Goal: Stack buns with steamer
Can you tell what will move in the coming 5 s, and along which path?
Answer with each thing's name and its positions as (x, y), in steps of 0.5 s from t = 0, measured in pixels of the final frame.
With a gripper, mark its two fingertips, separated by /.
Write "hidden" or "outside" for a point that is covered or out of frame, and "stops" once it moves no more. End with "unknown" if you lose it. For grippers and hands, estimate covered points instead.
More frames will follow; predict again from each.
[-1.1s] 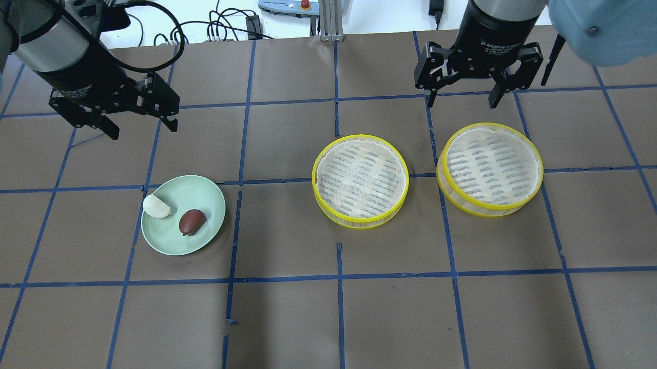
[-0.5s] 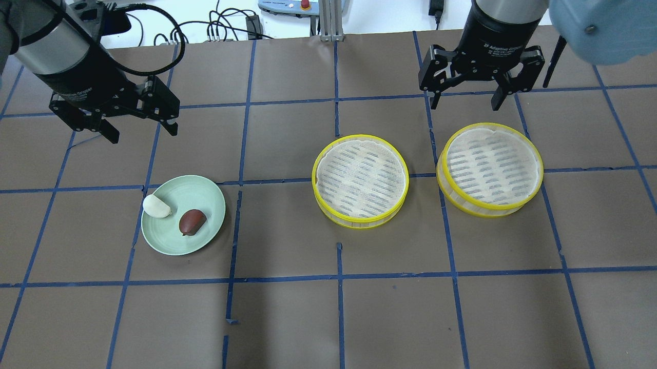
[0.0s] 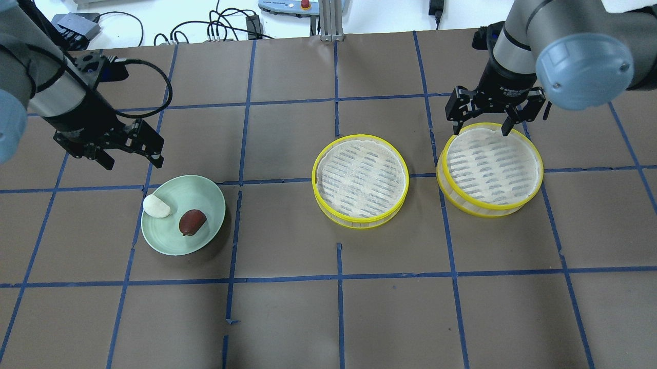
white bun: (156, 206) (156, 206) (156, 206) (155, 211) (171, 185) (268, 175) (332, 162) hidden hidden hidden hidden
yellow steamer basket: (490, 169) (490, 169) (490, 169) (490, 169) (494, 166) (502, 150) (471, 146) (414, 153) (378, 160) (359, 166) (363, 167)
robot's left gripper: (113, 165)/(159, 163) (136, 175)/(172, 176) (141, 194)/(175, 196) (142, 207)/(158, 209) (159, 180)/(161, 181) (270, 169)/(273, 168) (315, 176)/(329, 170) (273, 165)/(312, 158) (190, 182)/(225, 183) (168, 202)/(203, 204) (173, 217)/(203, 219)
robot's right gripper: (458, 132)/(503, 133) (507, 144)/(544, 142) (518, 161)/(551, 158) (523, 166)/(539, 165) (536, 162)/(540, 162) (554, 141)/(557, 140) (518, 134)/(521, 134) (464, 142)/(468, 142) (411, 152)/(414, 152) (404, 158)/(407, 158) (408, 158)/(411, 157)

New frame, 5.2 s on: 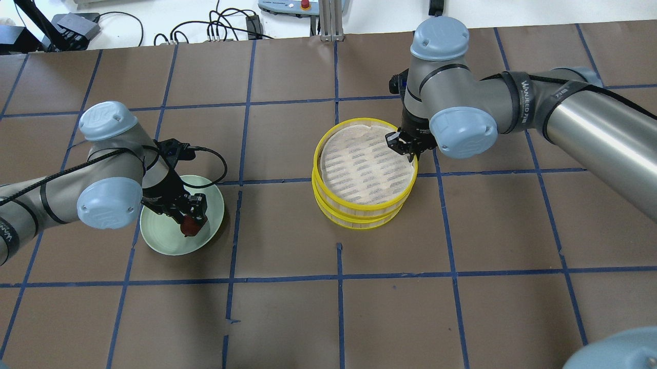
brown bun: (191, 223) (188, 207) (191, 185) (226, 161) (281, 148) (325, 143) stops
robot's left gripper: (178, 220)/(201, 222) (188, 215)/(191, 215) (181, 184)/(184, 184) (217, 155)/(220, 155) (273, 144)/(276, 144) (331, 145)/(341, 141) (300, 129)/(341, 117) (185, 98)/(233, 95) (128, 101)/(182, 105) (128, 116)/(183, 119) (127, 120)/(181, 123)
robot's right gripper: (411, 158)/(414, 158) (410, 159)/(413, 159) (405, 160)/(410, 159) (397, 157)/(413, 155) (422, 120)/(471, 117) (443, 126)/(499, 125) stops

